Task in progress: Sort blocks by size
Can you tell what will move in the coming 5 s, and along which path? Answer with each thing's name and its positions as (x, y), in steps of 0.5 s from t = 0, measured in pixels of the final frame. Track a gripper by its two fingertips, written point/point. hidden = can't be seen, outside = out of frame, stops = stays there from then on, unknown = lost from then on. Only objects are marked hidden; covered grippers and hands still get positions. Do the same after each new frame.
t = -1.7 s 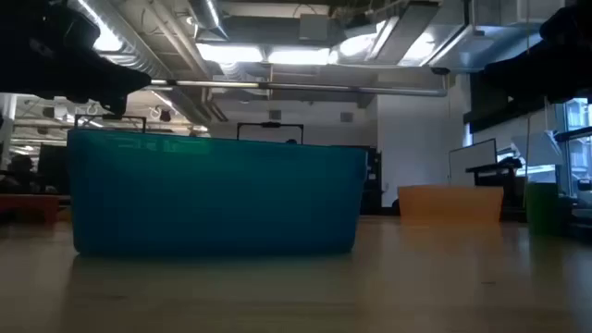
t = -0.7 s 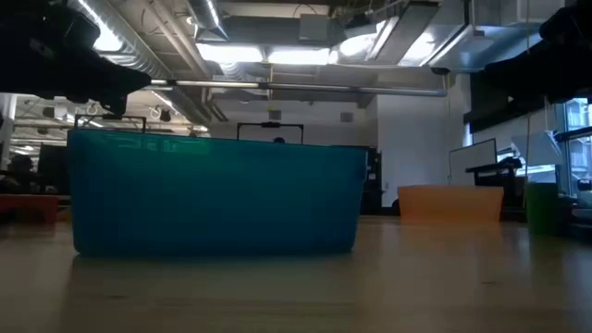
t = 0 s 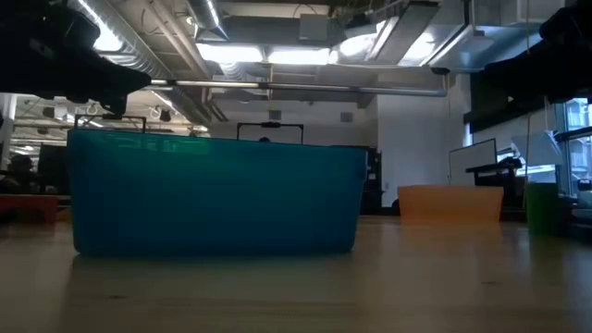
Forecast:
green cylinder block: (543, 209) (543, 209) (543, 209) (543, 209) (543, 209) (543, 209) (543, 209) (543, 209) (536, 206) (484, 159) (458, 160)
robot's left gripper: (147, 83)/(147, 82) (147, 81)/(147, 81) (149, 68)/(148, 67) (153, 52)/(153, 51) stops
robot's right gripper: (484, 74)/(479, 79) (481, 71)/(477, 77) (474, 81)/(471, 86) (470, 75)/(468, 78) (496, 101)/(496, 106) (528, 159)/(538, 162) (535, 187)/(551, 185) (544, 208)/(553, 203) (543, 206)/(549, 203) (482, 155)/(488, 154) (444, 142)/(452, 139)

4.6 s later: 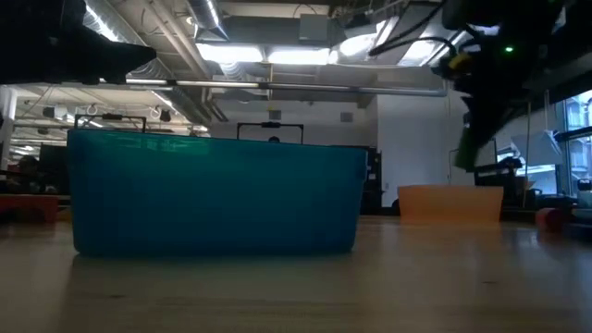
green cylinder block: (471, 148) (454, 164) (438, 179) hidden hidden hidden hidden hidden hidden hidden hidden
robot's right gripper: (468, 146)/(475, 144) (440, 143)/(448, 141) (425, 160)/(434, 160) (421, 193)/(431, 192) (420, 186)/(435, 184) (453, 139)/(469, 140) (500, 138)/(523, 138) (531, 189)/(563, 186) (536, 211)/(572, 208) (534, 231)/(570, 230) (537, 230)/(554, 229)

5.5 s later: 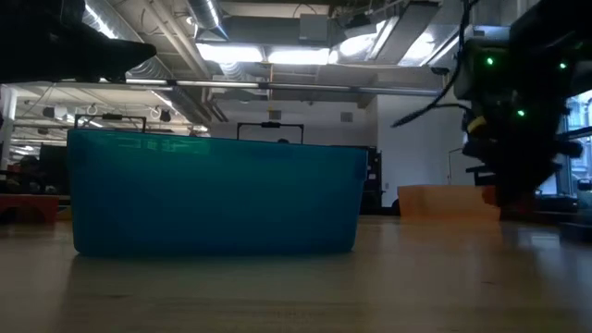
red cylinder block: (509, 199) (444, 147) (433, 175) (429, 178) (427, 184) (427, 196) (428, 207) (429, 212) stops
robot's right gripper: (499, 204)/(512, 202) (435, 153)/(446, 152) (426, 180)/(438, 180) (419, 183)/(432, 184) (417, 183)/(431, 184) (410, 135)/(428, 138) (456, 95)/(473, 105) (536, 68)/(559, 86) outside outside outside

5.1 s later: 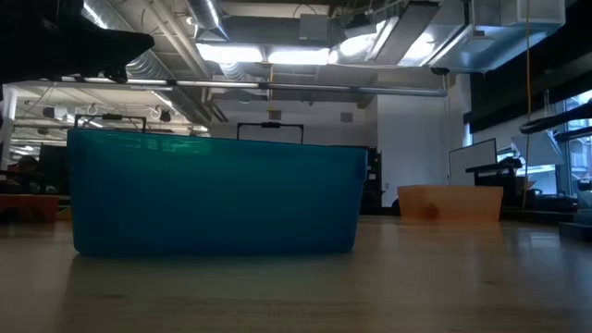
yellow block: hidden hidden hidden hidden (471, 165) (457, 176) (443, 187) hidden hidden hidden hidden
robot's right gripper: outside outside outside (477, 159)/(489, 160) (446, 142)/(457, 141) (435, 140)/(447, 139) (428, 180)/(439, 180) (426, 188)/(442, 188) (432, 157)/(452, 159) (477, 147)/(499, 151) (520, 167)/(551, 166)

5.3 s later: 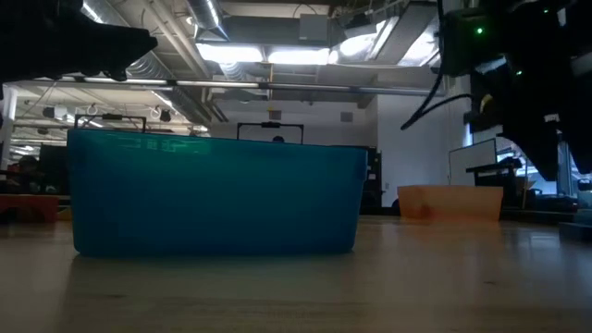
dark grey-blue block: (586, 218) (586, 218) (586, 218) (583, 218) (547, 191) (504, 169) (462, 153) (441, 170) (438, 186) (438, 203) (438, 212)
robot's right gripper: (555, 180)/(590, 172) (573, 211)/outside (579, 236)/outside (581, 237)/outside (533, 207)/(551, 203) (480, 152)/(495, 149) (443, 145)/(456, 143) (430, 171)/(441, 170) (427, 188)/(439, 187) (423, 187)/(436, 186) (439, 156)/(451, 158)

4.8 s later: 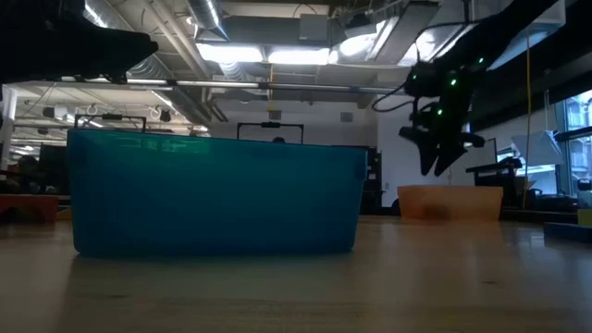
robot's right gripper: (425, 172)/(438, 173) (438, 139)/(449, 144) (426, 109)/(432, 121) (406, 76)/(409, 94) (389, 38)/(383, 79) (568, 39)/(552, 78) outside outside outside outside outside

